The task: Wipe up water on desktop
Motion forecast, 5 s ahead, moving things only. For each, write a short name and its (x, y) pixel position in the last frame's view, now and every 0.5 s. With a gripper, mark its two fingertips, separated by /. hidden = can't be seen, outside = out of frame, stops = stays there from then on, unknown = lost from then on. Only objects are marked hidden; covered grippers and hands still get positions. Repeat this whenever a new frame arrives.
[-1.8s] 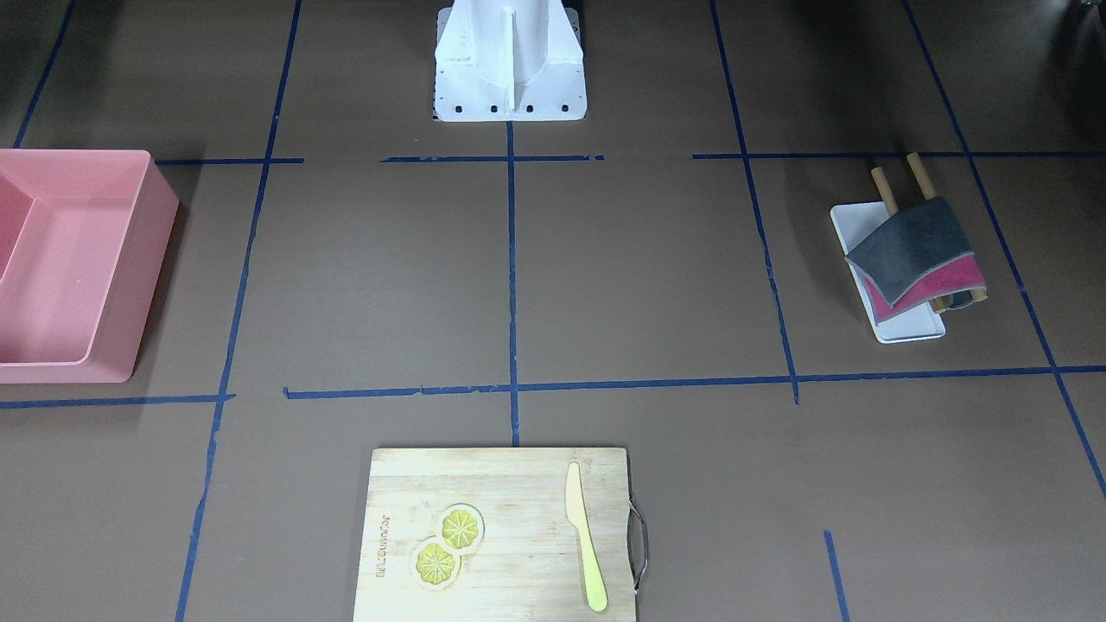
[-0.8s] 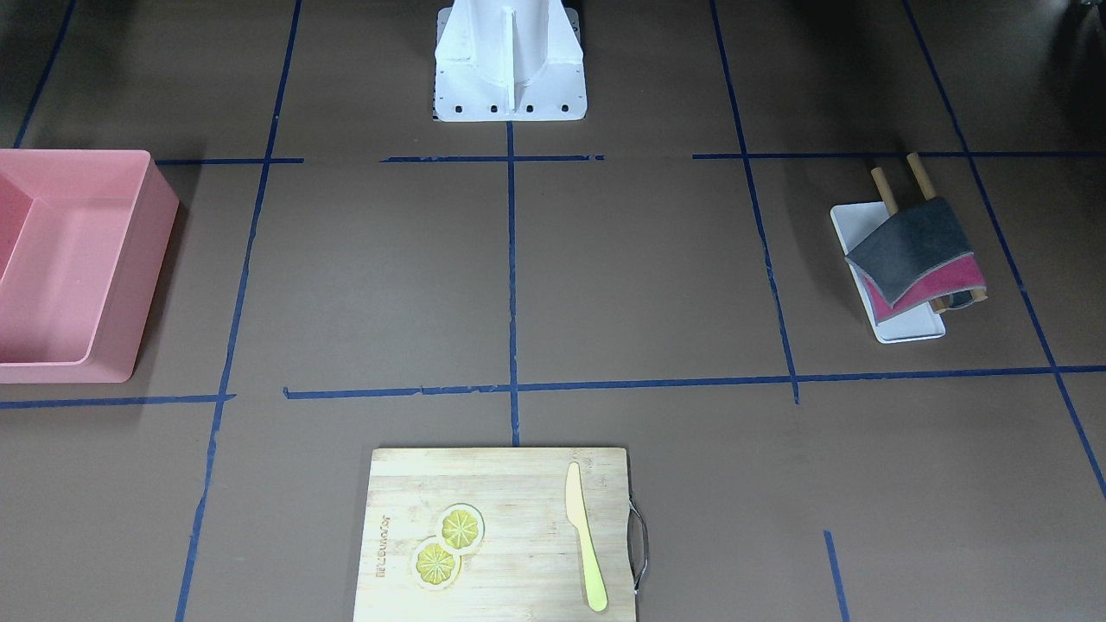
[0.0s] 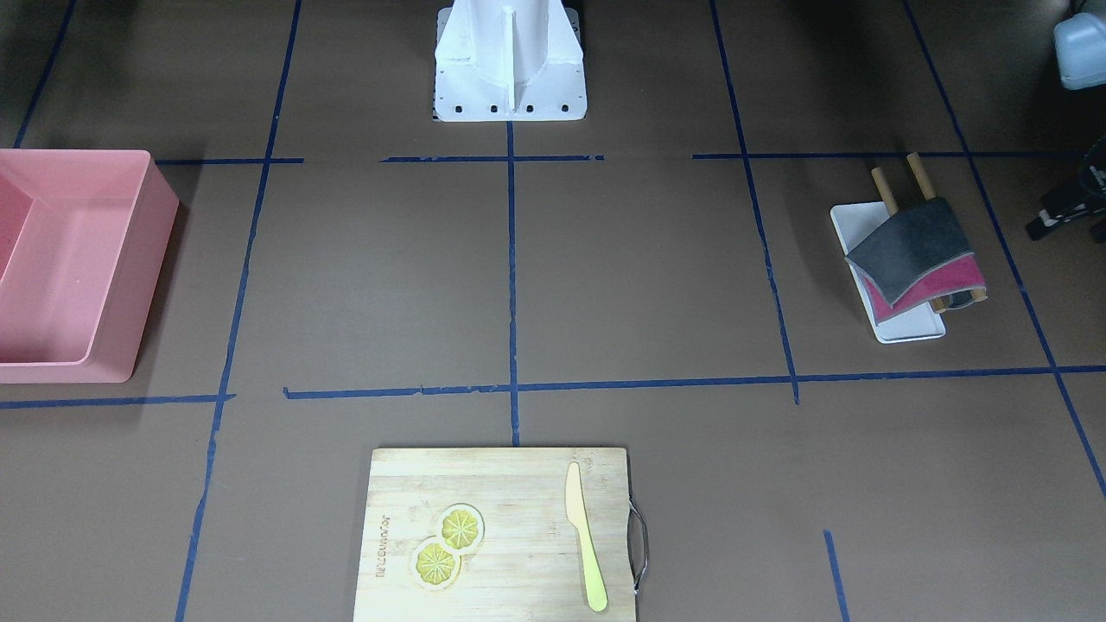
robot's left gripper: (1081, 233)/(1025, 231) (1041, 243)/(990, 240) (1016, 236)/(967, 233) (992, 232)/(945, 226) (980, 236)/(934, 228) (974, 242)/(933, 235) (960, 243)/(936, 239) (950, 238)/(934, 236) (947, 238)/(936, 236) (947, 238)/(938, 237) (950, 239)/(947, 238)

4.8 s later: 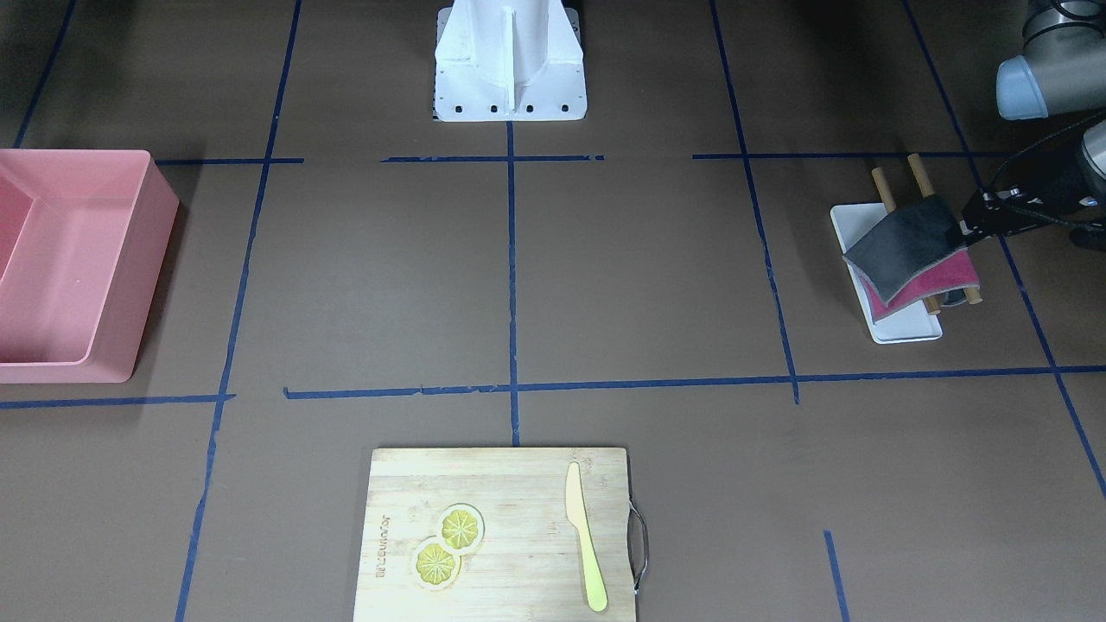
grey and pink cloth: (911, 256) (920, 257) (931, 250) (947, 227) (939, 213) (890, 214) (833, 222) (773, 232) (707, 240) (619, 256) (553, 242)
robot's left gripper: (948, 238)/(942, 237) (953, 239)/(952, 239) (971, 237)/(970, 237) (986, 217)/(985, 217) (977, 173)/(975, 173) (929, 179)/(928, 179) (854, 194)/(853, 195) (772, 205)/(770, 206) (694, 226)/(693, 227) (634, 241)/(633, 242) (564, 223)/(562, 225)
robot's right gripper: outside outside outside outside outside outside outside (240, 230)/(150, 269) (409, 190)/(338, 237) (490, 155)/(427, 195) (493, 157)/(432, 193)

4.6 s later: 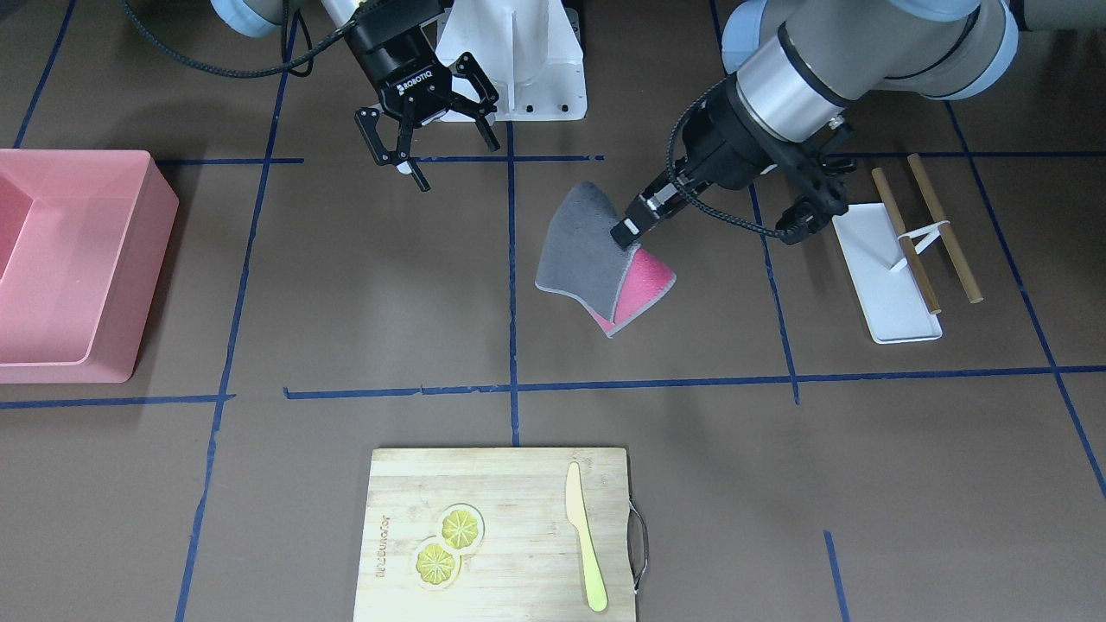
grey and pink cloth: (600, 259) (540, 237) (494, 218) (478, 206) (478, 207) (481, 209) (489, 214) (489, 215) (489, 217) (468, 223) (445, 229)
robot's left gripper: (623, 241)/(622, 242) (549, 219)/(547, 220) (504, 201)/(502, 202) (485, 186)/(484, 187) (487, 188)/(485, 189) (490, 190)/(488, 192) (490, 190)/(488, 191) (490, 190)/(488, 191) (500, 183)/(480, 195) (520, 170)/(471, 198) (545, 175)/(499, 204)
robot's right gripper: (493, 154)/(430, 192) (493, 159)/(432, 194) (495, 160)/(434, 195) (496, 162)/(435, 197) (496, 164)/(438, 197) (493, 171)/(448, 197) (480, 183)/(469, 190) stops

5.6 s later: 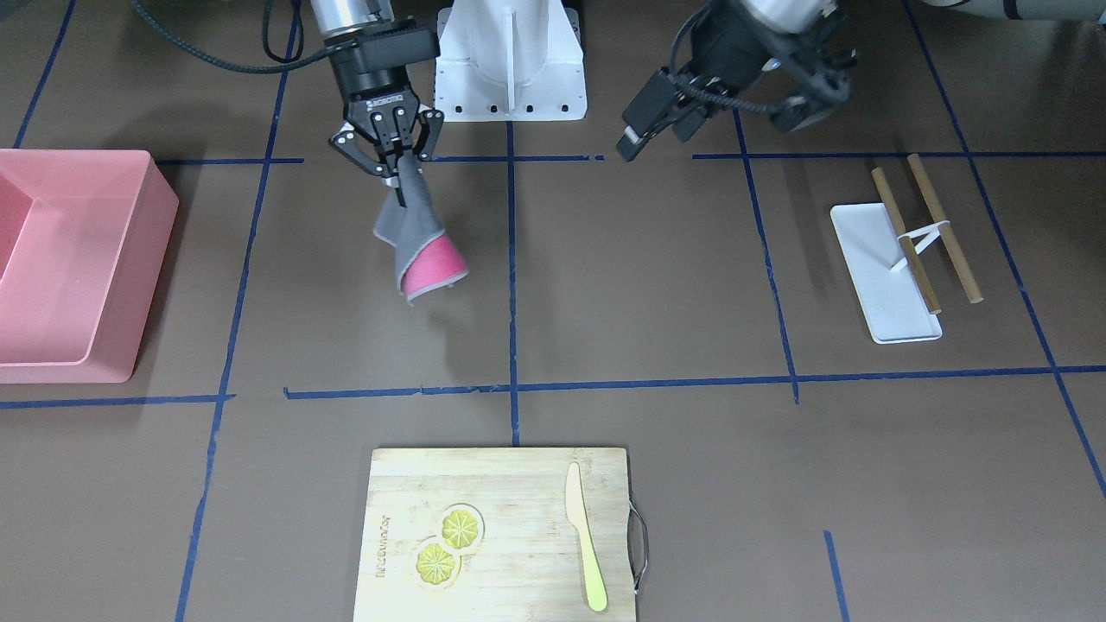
grey and pink cloth: (418, 237) (335, 258) (280, 276) (285, 283) (293, 288) (322, 263) (351, 239) (350, 253) (327, 296) (292, 327) (292, 318)
robot's left gripper: (675, 139)/(626, 158) (771, 99)/(717, 110) (844, 65)/(782, 73) (867, 51)/(807, 60) (876, 58)/(813, 66) stops
robot's right gripper: (417, 205)/(413, 207) (321, 234)/(317, 235) (260, 257)/(256, 259) (258, 283)/(254, 284) (314, 264)/(311, 266) (353, 228)/(350, 230) (378, 199)/(376, 201) (391, 195)/(388, 197) (350, 254)/(346, 256) (288, 303)/(284, 304) (298, 292)/(294, 293)

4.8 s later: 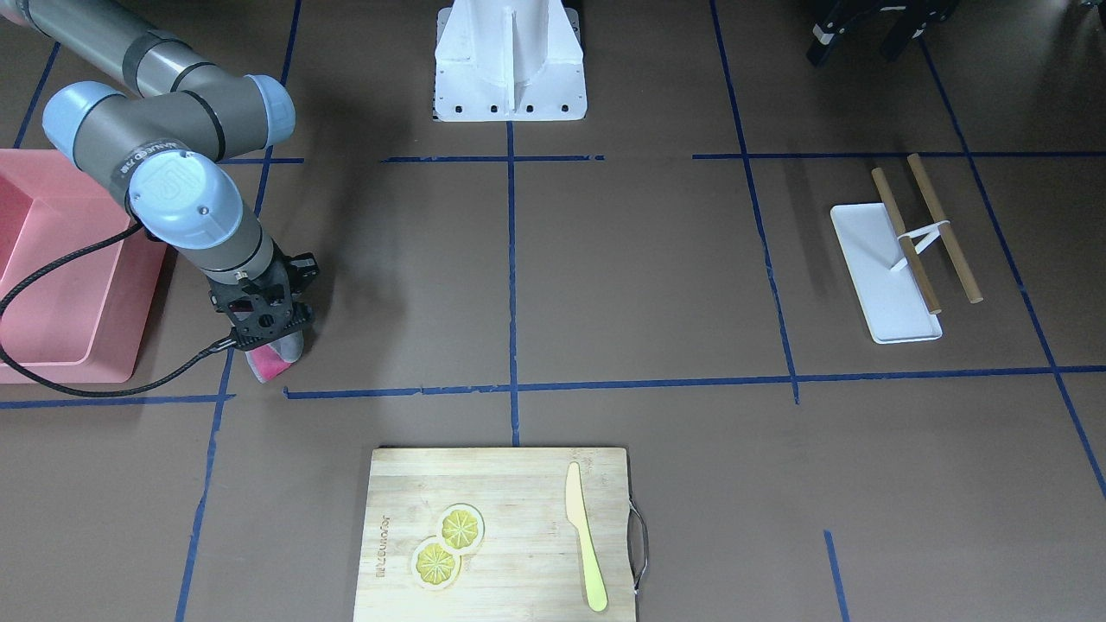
grey and pink cloth: (273, 342) (311, 294) (349, 246) (340, 258) (318, 288) (293, 321) (257, 350) (171, 321) (86, 292) (7, 265) (30, 272)
robot's left gripper: (880, 60)/(815, 66) (882, 62)/(817, 68) (889, 62)/(823, 69) (891, 62)/(825, 68) (890, 62)/(825, 69) (889, 61)/(824, 68) (903, 65)/(836, 73) (991, 96)/(917, 103) outside/(1027, 171) outside/(1089, 226) outside/(1097, 241)
robot's right gripper: (281, 304)/(277, 306) (319, 276)/(316, 277) (374, 221)/(371, 223) (396, 192)/(393, 193) (366, 228)/(363, 229) (309, 282)/(305, 284) (260, 310)/(256, 312) (155, 301)/(150, 303) (13, 256)/(8, 257) outside outside

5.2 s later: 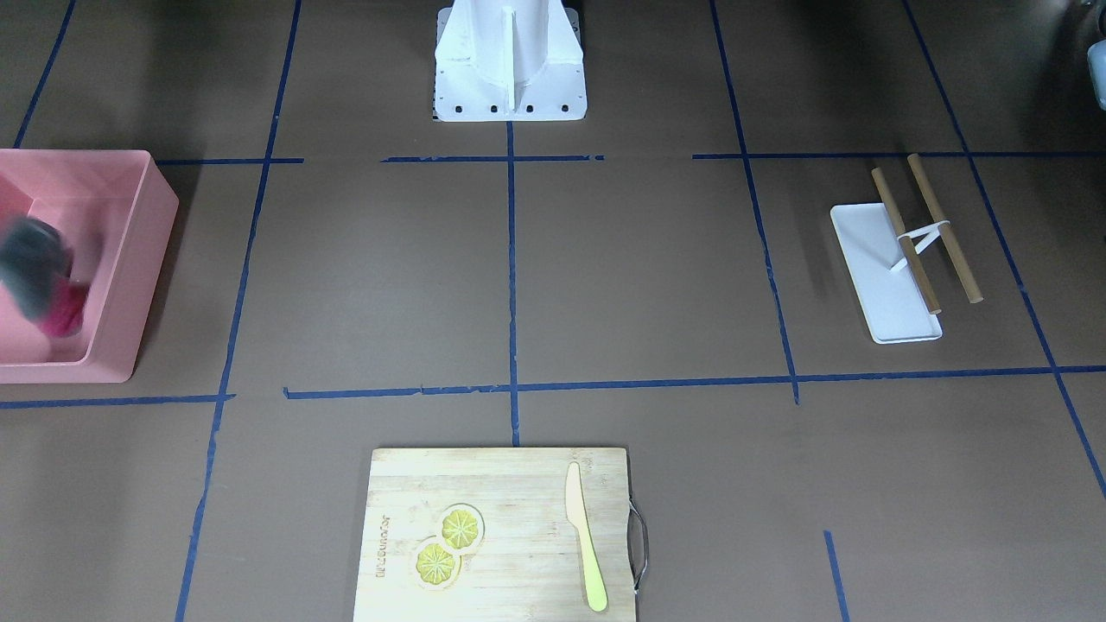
grey and pink cloth: (38, 275) (60, 276) (81, 278) stops
robot's left gripper: outside/(1096, 242) outside/(1098, 240) outside outside outside outside outside outside outside stops

